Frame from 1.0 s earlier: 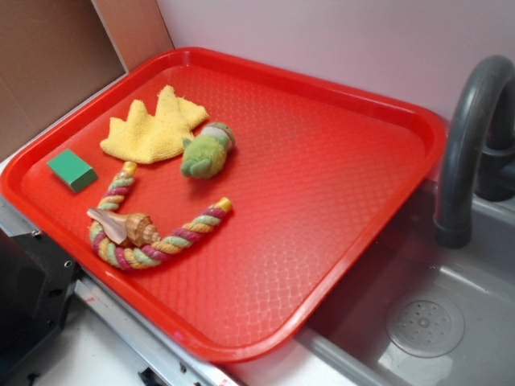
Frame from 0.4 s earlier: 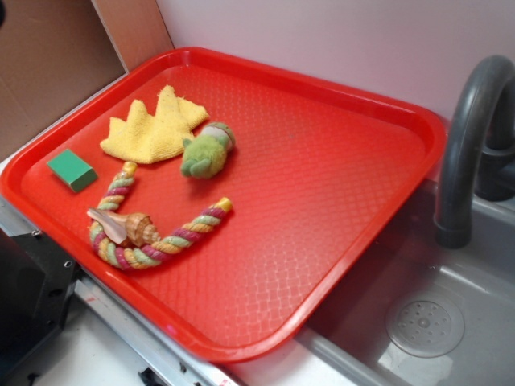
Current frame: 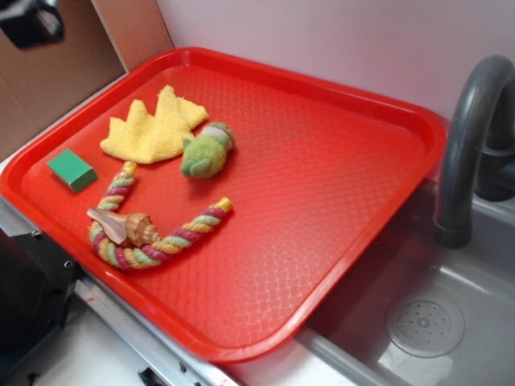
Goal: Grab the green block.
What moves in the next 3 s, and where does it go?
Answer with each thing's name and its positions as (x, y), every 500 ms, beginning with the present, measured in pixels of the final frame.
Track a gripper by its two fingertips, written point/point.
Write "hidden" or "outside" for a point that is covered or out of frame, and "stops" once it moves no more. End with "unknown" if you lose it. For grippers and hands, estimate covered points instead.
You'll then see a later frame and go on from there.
green block: (72, 170) (72, 170) (72, 170) (72, 170) (75, 169) (78, 167) (69, 130)
robot's right gripper: outside/(41, 37) (11, 115)/(75, 88) (19, 154)/(73, 125) (35, 173)/(85, 144) (54, 183)/(101, 155) (67, 184)/(101, 164) (57, 143)/(95, 124)

